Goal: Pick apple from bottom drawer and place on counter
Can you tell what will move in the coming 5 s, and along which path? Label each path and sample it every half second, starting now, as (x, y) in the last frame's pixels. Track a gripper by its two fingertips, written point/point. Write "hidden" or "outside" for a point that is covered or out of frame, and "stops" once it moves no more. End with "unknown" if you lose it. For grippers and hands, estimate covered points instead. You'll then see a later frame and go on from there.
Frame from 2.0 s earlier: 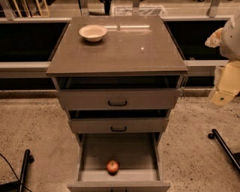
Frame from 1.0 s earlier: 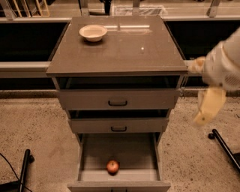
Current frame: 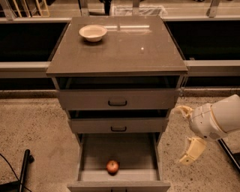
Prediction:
robot gripper with cream fingers: (172, 111)/(178, 162) (161, 115)/(165, 166) (121, 137)/(124, 188) (104, 152)/(115, 190) (106, 151)/(113, 190) (121, 146)/(123, 186) (123, 147)/(123, 184) (121, 147)/(120, 181) (114, 147)/(112, 174) (112, 154)/(112, 167) (112, 153)/(111, 172)

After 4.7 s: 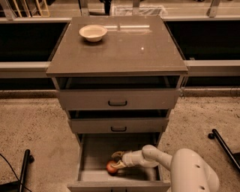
red apple: (113, 167) (113, 170) (111, 171) (109, 170) (109, 167) (108, 165) (109, 158) (110, 155) (109, 159) (113, 145) (116, 130)
robot gripper with cream fingers: (112, 156)/(111, 166) (112, 152)/(111, 174) (111, 153)/(110, 177) (109, 156)/(109, 176) (108, 159)/(107, 173) (106, 157)/(107, 172) (108, 150)/(109, 166) (109, 146)/(111, 164) (107, 150)/(110, 168) (112, 135)/(115, 154) (114, 120)/(118, 140)

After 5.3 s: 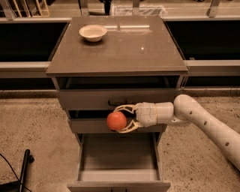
red apple: (117, 121) (112, 109) (108, 96) (107, 76) (106, 55) (108, 48) (111, 40) (119, 32) (127, 31) (133, 30) (137, 33)
robot gripper with cream fingers: (114, 111)/(118, 132) (109, 97)/(114, 120) (105, 84)/(111, 108) (105, 63)/(109, 88) (105, 42)/(107, 68) (109, 35)/(108, 61) (113, 27)/(109, 53) (123, 22)/(115, 44) (132, 21)/(120, 39) (139, 22)/(125, 36) (143, 25)/(129, 37)

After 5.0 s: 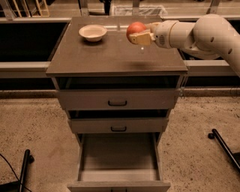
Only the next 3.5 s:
red apple: (137, 33) (142, 36) (144, 40) (144, 46) (145, 50) (145, 52) (140, 52) (136, 51)
robot gripper with cream fingers: (143, 25)/(129, 37) (147, 28)/(135, 40) (149, 33)/(137, 46) (149, 39)/(138, 51) (149, 43)/(139, 55) (152, 44)/(138, 59) (159, 40)/(136, 64) (159, 40)/(136, 65)

